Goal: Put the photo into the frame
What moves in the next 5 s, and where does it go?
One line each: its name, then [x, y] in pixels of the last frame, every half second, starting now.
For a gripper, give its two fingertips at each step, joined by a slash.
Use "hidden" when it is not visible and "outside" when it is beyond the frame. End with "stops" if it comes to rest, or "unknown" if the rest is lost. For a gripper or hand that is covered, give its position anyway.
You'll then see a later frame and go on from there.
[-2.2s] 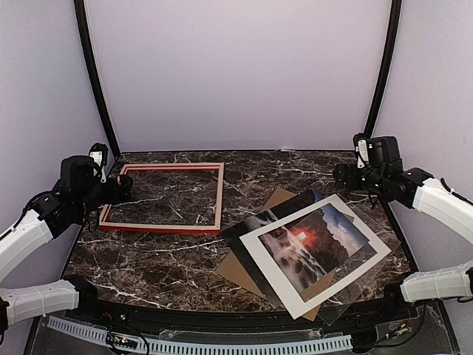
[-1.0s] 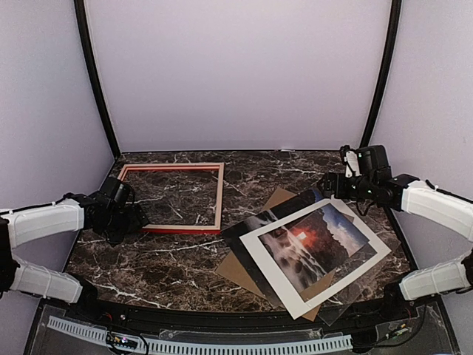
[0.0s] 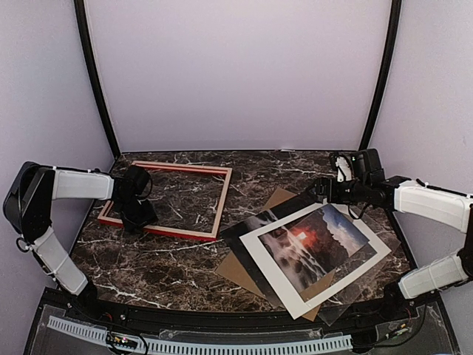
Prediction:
red wooden picture frame: [171, 195] [173, 203] [166, 209] [157, 213] [177, 220] stops
white mat border: [316, 246] [316, 246] [317, 246] [318, 247] [318, 247] [318, 247] [307, 241] [307, 241] [307, 241] [307, 241] [298, 237]
clear plastic sheet: [333, 247] [333, 247] [334, 247] [334, 248] [334, 248] [334, 248] [333, 246] [333, 246] [331, 246] [330, 245] [317, 237]
robot's left gripper: [140, 231]/[154, 224] [129, 229]/[137, 227] [112, 220]/[118, 221] [113, 206]/[118, 209] [133, 205]/[138, 209] [123, 205]/[144, 214] [175, 190]/[198, 196] [238, 211]/[259, 222] [246, 210]/[266, 222] [252, 214]/[271, 226] [262, 218]/[279, 227]
robot's right gripper: [306, 191]/[328, 193] [307, 193]/[330, 195] [310, 196]/[333, 198] [314, 203]/[337, 204] [310, 217]/[334, 218] [296, 219]/[319, 219] [284, 215]/[308, 212] [350, 218]/[375, 228] [367, 237]/[388, 254] [368, 241]/[388, 259] [352, 216]/[371, 229]

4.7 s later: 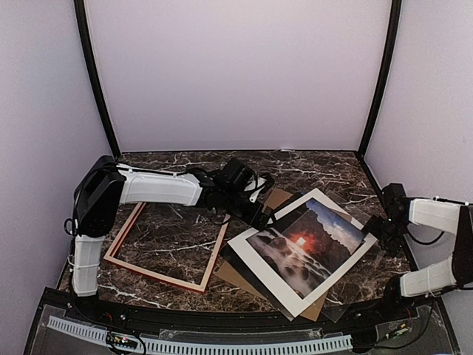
white mat border: [307, 241] [293, 236] [280, 234] [279, 234] [279, 233] [279, 232] [278, 232] [278, 233] [278, 233] [278, 233] [284, 233]
sunset landscape photo: [297, 243] [287, 242] [273, 240] [273, 240] [272, 241] [272, 241] [272, 241] [272, 241] [272, 241] [272, 241] [279, 241]
brown backing board: [290, 244] [287, 242] [274, 242] [274, 242] [273, 242] [273, 242] [273, 242] [273, 242] [273, 242] [273, 242] [279, 242]
clear plastic sheet: [330, 245] [312, 234] [297, 233] [297, 233] [298, 232] [299, 228] [300, 219] [302, 203] [304, 187] [300, 186] [298, 186]
robot's left gripper: [256, 214]/[275, 225] [260, 222]/[277, 229] [246, 226]/[268, 229] [239, 229]/[262, 231] [245, 232]/[266, 230] [247, 233]/[267, 230] [247, 233]/[267, 230] [236, 222]/[258, 221] [151, 181]/[173, 176] [123, 202]/[142, 200] [128, 221]/[142, 218]
robot's right gripper: [365, 235]/[385, 252] [337, 207]/[355, 216] [328, 205]/[348, 211] [326, 218]/[344, 224] [325, 217]/[338, 224] [330, 212]/[337, 218] [328, 213]/[331, 216] [329, 203]/[329, 203] [330, 168]/[330, 168] [324, 169]/[324, 169] [323, 170]/[323, 170]

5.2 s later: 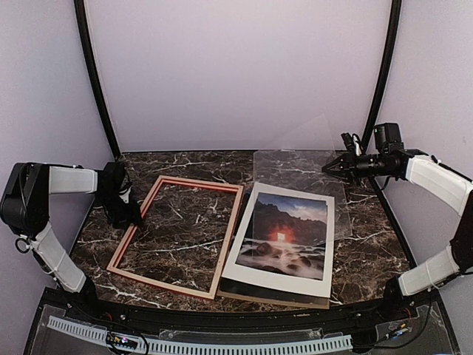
red wooden picture frame: [183, 228] [213, 238] [215, 239] [215, 239] [215, 239] [215, 239] [215, 239] [215, 239] [214, 239] [211, 239] [209, 240]
white mat border: [286, 233] [318, 234] stops
sunset landscape photo: [282, 240] [315, 241] stops
brown backing board: [282, 242] [314, 243] stops
clear plastic sheet: [297, 186] [304, 183] [273, 189] [229, 215] [203, 231] [210, 233] [213, 235] [215, 235] [215, 235] [211, 237] [208, 238]
robot's left gripper: [131, 228]/[144, 225] [158, 241]/[170, 238] [148, 224]/[165, 217] [111, 188]/[133, 177] [116, 196]/[139, 186] [132, 204]/[156, 197] [137, 208]/[161, 201] [138, 208]/[162, 201] [138, 208]/[162, 201] [140, 213]/[164, 206] [147, 220]/[171, 215]
robot's right gripper: [323, 170]/[323, 170] [317, 160]/[317, 160] [286, 144]/[286, 144] [220, 177]/[220, 177] [236, 217]/[236, 217] [242, 225]/[242, 225] [245, 227]/[245, 227] [247, 229]/[247, 229] [244, 228]/[244, 228] [241, 230]/[241, 230] [239, 231]/[239, 231]

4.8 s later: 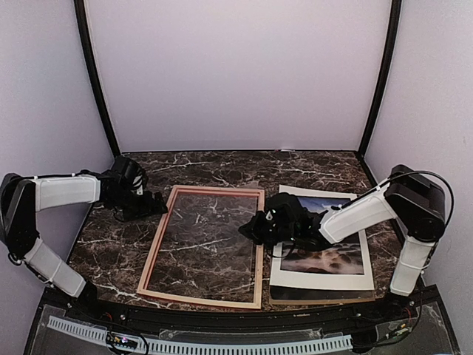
red wooden picture frame: [209, 240] [208, 240] [207, 240] [206, 240] [206, 240] [206, 240] [206, 240] [206, 240] [206, 240] [201, 238] [196, 236]
clear plastic sheet: [208, 238] [208, 238] [207, 239] [206, 239] [206, 239] [206, 239] [206, 239] [206, 239] [206, 239] [201, 237] [196, 236]
robot's left gripper: [144, 216]/[168, 211] [149, 222]/[173, 217] [157, 214]/[180, 209] [188, 222]/[208, 217] [192, 234]/[212, 228] [191, 234]/[211, 229] [181, 226]/[204, 223] [148, 212]/[174, 214] [150, 219]/[167, 220] [147, 215]/[157, 216] [141, 203]/[161, 201]
robot's right gripper: [240, 230]/[240, 230] [236, 231]/[240, 235] [231, 231]/[241, 238] [232, 231]/[245, 240] [234, 233]/[249, 241] [243, 229]/[259, 235] [259, 217]/[276, 220] [293, 210]/[311, 212] [316, 218]/[334, 221] [328, 219]/[346, 223] [356, 217]/[372, 224]

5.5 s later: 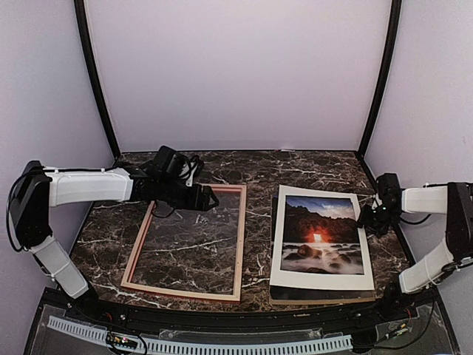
white mat border: [320, 234] [316, 229] [314, 226] [314, 217] [313, 206] [312, 194] [310, 180] [309, 167] [308, 162] [308, 164] [309, 168]
brown backing board: [317, 243] [317, 243] [317, 243] [315, 243] [310, 243] [307, 243] stops
robot's left gripper: [199, 203]/[218, 204] [256, 225]/[274, 227] [258, 229]/[276, 230] [255, 220]/[274, 224] [249, 211]/[267, 214] [249, 205]/[267, 206] [258, 194]/[273, 196] [259, 192]/[273, 191] [263, 192]/[275, 191] [267, 187]/[273, 184] [256, 188]/[260, 185]
robot's right gripper: [357, 224]/[368, 229] [358, 225]/[361, 227] [358, 222]/[358, 222] [356, 188]/[356, 188] [353, 170]/[353, 170] [348, 165]/[348, 165] [346, 143]/[346, 143] [341, 137]/[341, 137] [342, 131]/[342, 131] [342, 132]/[342, 132] [340, 137]/[340, 137]

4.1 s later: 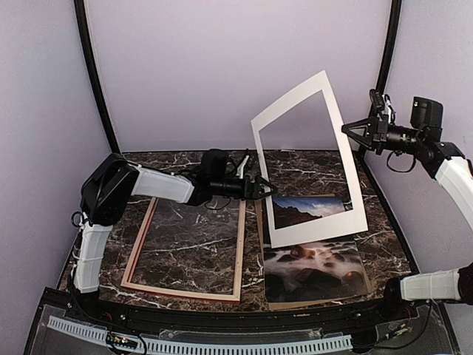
white mat border: [307, 161] [309, 165] [310, 169] [308, 163] [306, 166] [304, 168] [303, 170] [302, 172] [303, 176] [304, 179] [303, 181]
robot's left gripper: [264, 192]/[276, 191] [262, 189]/[266, 186] [255, 187]/[260, 184] [259, 175]/[266, 170] [266, 181]/[271, 177] [262, 187]/[265, 184] [261, 186]/[264, 183] [261, 186]/[264, 182] stops
robot's right gripper: [342, 129]/[342, 129] [341, 134]/[341, 134] [340, 136]/[340, 136] [338, 128]/[338, 128] [337, 130]/[337, 130] [341, 137]/[341, 137] [341, 143]/[341, 143] [342, 146]/[342, 146] [346, 148]/[346, 148] [348, 152]/[348, 152] [348, 155]/[348, 155]

